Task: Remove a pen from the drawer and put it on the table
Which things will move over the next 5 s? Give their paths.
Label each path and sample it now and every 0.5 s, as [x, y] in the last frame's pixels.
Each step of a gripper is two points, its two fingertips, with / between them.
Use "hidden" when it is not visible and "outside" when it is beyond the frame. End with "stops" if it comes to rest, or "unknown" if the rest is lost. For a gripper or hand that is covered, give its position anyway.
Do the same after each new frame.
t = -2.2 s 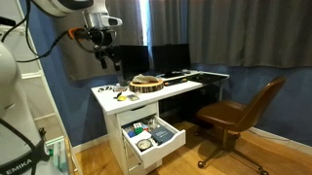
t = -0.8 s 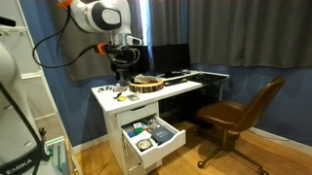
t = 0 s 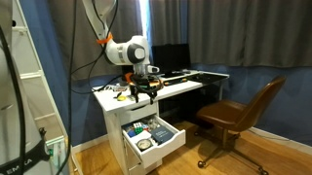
black pen: [155, 140] [155, 140] [155, 140] [155, 140] [155, 140] [155, 140] [155, 140] [155, 140] [156, 140] [156, 134] [156, 124]
gripper: [151, 104]/[138, 102] [158, 119]/[145, 117] [159, 119]/[146, 117] [163, 123]/[152, 119] [166, 134]/[156, 129] [165, 139]/[156, 134] [163, 142]/[157, 139] [163, 143]/[159, 141] [162, 143]/[160, 142] [162, 133]/[160, 133] [159, 118]/[158, 117]

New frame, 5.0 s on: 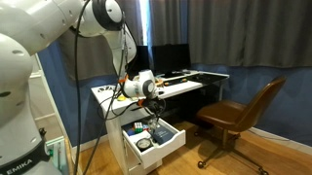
black pen: [156, 124] [152, 116] [149, 115] [147, 108] [142, 92] [134, 88] [126, 91] [125, 93] [123, 93] [122, 94] [125, 95]
gripper: [159, 118]/[158, 117] [153, 109]/[152, 109] [150, 108]/[149, 108] [148, 101]/[147, 101] [143, 83]/[141, 83] [133, 79]/[132, 80] [126, 84]/[124, 85] [125, 86]/[124, 86] [125, 86]/[123, 87] [123, 87]/[121, 87] [127, 89]/[125, 90]

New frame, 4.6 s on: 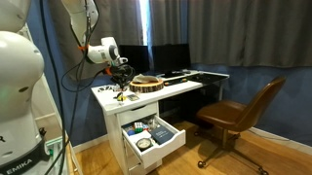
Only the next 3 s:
gripper: [123, 88]/[122, 88] [127, 90]/[125, 90] [128, 91]/[126, 92] [131, 89]/[126, 91] [130, 82]/[120, 85] [127, 74]/[117, 76] [125, 67]/[115, 69]

